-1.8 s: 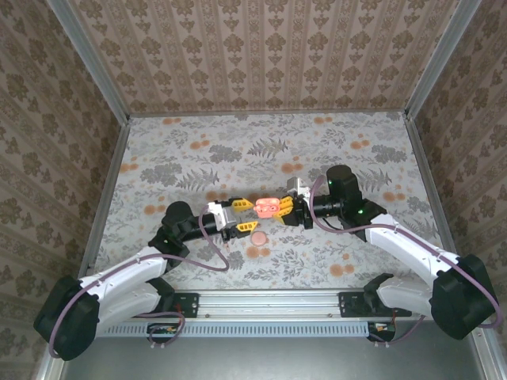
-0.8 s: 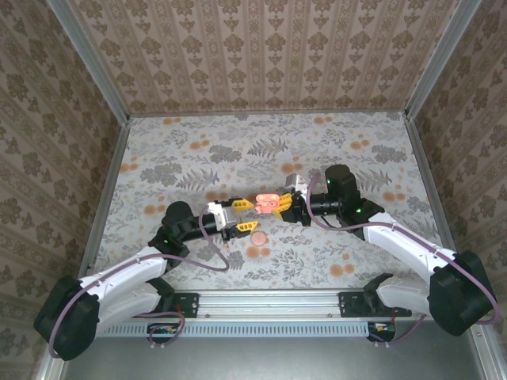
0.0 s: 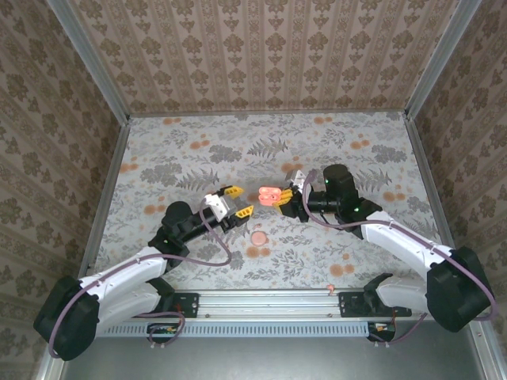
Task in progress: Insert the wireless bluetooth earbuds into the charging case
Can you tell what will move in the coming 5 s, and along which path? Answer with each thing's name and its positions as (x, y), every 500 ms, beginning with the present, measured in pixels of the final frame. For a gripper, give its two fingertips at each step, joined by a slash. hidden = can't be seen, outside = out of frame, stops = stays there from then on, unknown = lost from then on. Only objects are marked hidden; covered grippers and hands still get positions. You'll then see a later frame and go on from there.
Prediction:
coral rectangular charging case: (269, 196) (272, 201) (271, 209) (269, 211) (268, 210) (268, 209) (263, 204) (254, 196) stops
robot's left gripper: (244, 192)/(253, 206) (249, 197)/(257, 212) (258, 207)/(262, 222) (263, 211)/(264, 222) (264, 214)/(264, 220) (264, 212)/(265, 219) (260, 205)/(261, 210) (250, 200)/(252, 204) stops
robot's right gripper: (275, 203)/(276, 200) (277, 205)/(278, 202) (276, 217)/(276, 213) (274, 218)/(274, 214) (274, 217)/(273, 212) (273, 217)/(273, 213) (276, 218)/(278, 206) (311, 241)/(322, 243) (327, 281)/(342, 283) (328, 288)/(342, 289) (330, 291)/(340, 291)

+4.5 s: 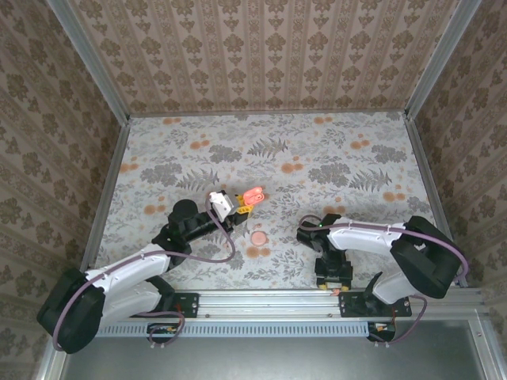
coral rectangular charging case: (253, 196) (253, 196) (253, 197) (253, 198) (252, 197) (251, 198) (251, 198) (251, 199) (253, 200) (261, 202) (266, 204)
coral earbud: (335, 292) (334, 292) (331, 291) (318, 268) (308, 259) (307, 257) (308, 257) (311, 256) hidden (295, 201) (284, 203)
robot's left gripper: (249, 201)/(251, 205) (248, 201)/(251, 205) (248, 202)/(251, 207) (248, 203)/(251, 207) (247, 202)/(250, 206) (247, 203)/(249, 207) (247, 203)/(249, 207) (247, 203)/(249, 207) (248, 204)/(250, 209) (256, 208)/(258, 212) (267, 208)/(268, 212)
robot's right gripper: (328, 289)/(342, 290) (330, 291)/(339, 291) (331, 289)/(337, 289) (316, 267)/(322, 267) (307, 257)/(313, 256) (301, 250)/(312, 248) (304, 255)/(315, 256) (307, 258)/(314, 258) (305, 245)/(309, 246) (295, 209)/(299, 206) (281, 202)/(284, 197)

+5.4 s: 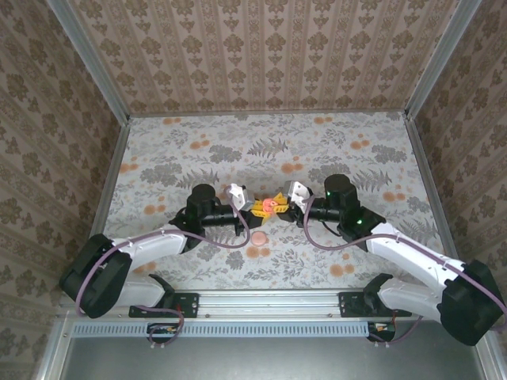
coral rectangular charging case: (269, 206) (269, 206) (270, 206) (271, 204) (272, 204) (273, 204) (266, 204) (257, 203) (250, 203) (247, 203) (246, 203)
robot's left gripper: (269, 210)/(270, 214) (269, 210)/(270, 214) (269, 210)/(270, 214) (268, 208)/(269, 212) (268, 207)/(269, 211) (269, 206)/(269, 211) (269, 206)/(270, 210) (256, 200)/(259, 201) (239, 205)/(246, 203) (215, 201)/(230, 198) (202, 201)/(219, 197)
robot's right gripper: (272, 207)/(273, 201) (269, 208)/(270, 202) (268, 209)/(269, 202) (267, 211)/(269, 200) (279, 212)/(287, 185) (275, 219)/(276, 197) (284, 215)/(287, 195) (293, 206)/(306, 200) (274, 218)/(290, 216) (255, 235)/(275, 232) (251, 241)/(268, 238)

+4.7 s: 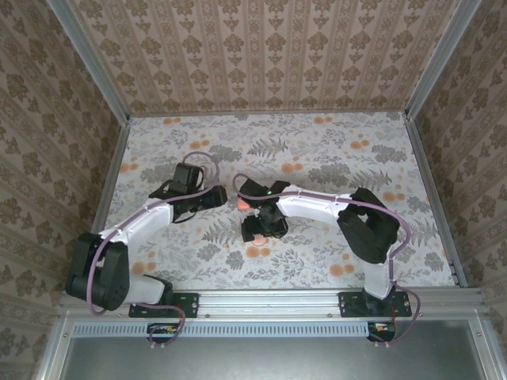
round pink charging case: (258, 237) (260, 238) (254, 226) (248, 212) (248, 203) (258, 201) (267, 206) (270, 214) (273, 219) (274, 225) (271, 228)
robot's left gripper: (206, 200)/(223, 196) (201, 202)/(218, 198) (220, 203)/(235, 209) (244, 201)/(253, 213) (251, 199)/(257, 209) (256, 203)/(257, 206) (265, 207)/(265, 210) (267, 215)/(267, 219) (267, 215)/(267, 221) (268, 216)/(268, 232) (269, 226)/(269, 240)
robot's right gripper: (250, 239)/(270, 236) (253, 240)/(267, 238) (258, 216)/(270, 217) (252, 203)/(261, 204) (250, 202)/(257, 203) (256, 204)/(268, 202) (280, 218)/(287, 197) (277, 222)/(278, 203) (273, 217)/(272, 210) (278, 229)/(277, 223) (274, 233)/(272, 226)

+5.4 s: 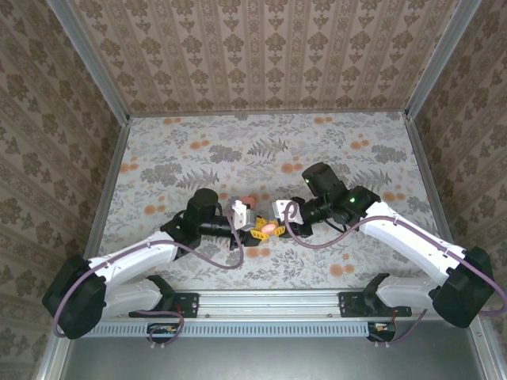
round pink charging case: (269, 228) (261, 212) (243, 196) (195, 184) (181, 190) (181, 191) (182, 192) (187, 193) (215, 195) (247, 199) (251, 200)
pale pink earbud: (227, 246) (227, 246) (227, 246) (227, 246) (227, 246) hidden hidden hidden hidden (260, 192) (257, 196)
robot's left gripper: (269, 230)/(269, 236) (269, 228)/(269, 233) (242, 197)/(245, 200) (195, 189)/(198, 189) (182, 194)/(186, 193) (183, 196)/(187, 195) (183, 198)/(187, 197) (187, 198)/(191, 198) (216, 199)/(219, 200) (248, 205)/(250, 208) (255, 206)/(256, 209)
robot's right gripper: (272, 232)/(271, 226) (278, 211)/(278, 198) (274, 194)/(281, 184) (236, 217)/(246, 213) (223, 237)/(234, 233) (223, 245)/(232, 242) (226, 246)/(231, 244) (230, 243)/(234, 242) (249, 215)/(252, 214) (259, 193)/(262, 190) (256, 198)/(258, 194)

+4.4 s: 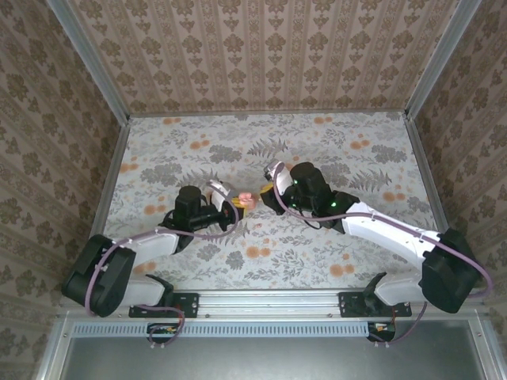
round pink charging case: (246, 199) (250, 199) (255, 200) (256, 201) (256, 200) (245, 194) (216, 185) (210, 188) (209, 189) (215, 192) (235, 197)
pale pink earbud: (261, 192) (258, 195) (255, 199) (254, 199) (255, 199) (244, 195) (215, 187) (209, 189) (208, 190) (215, 194) (234, 199)
robot's left gripper: (245, 204)/(247, 207) (255, 206)/(256, 210) (257, 207)/(257, 211) (257, 208)/(258, 211) (258, 207)/(259, 211) (249, 201)/(251, 205) (214, 190)/(217, 192) (208, 192)/(212, 194) (209, 193)/(213, 195) (215, 198)/(218, 200) (236, 205)/(238, 207)
robot's right gripper: (261, 193)/(263, 191) (257, 196)/(258, 193) (256, 199)/(257, 196) (257, 202)/(258, 198) (256, 205)/(260, 194) (262, 198)/(269, 187) (260, 218)/(271, 217) (257, 225)/(267, 225) (258, 225)/(264, 225) (262, 220)/(266, 220) (266, 201)/(268, 200)

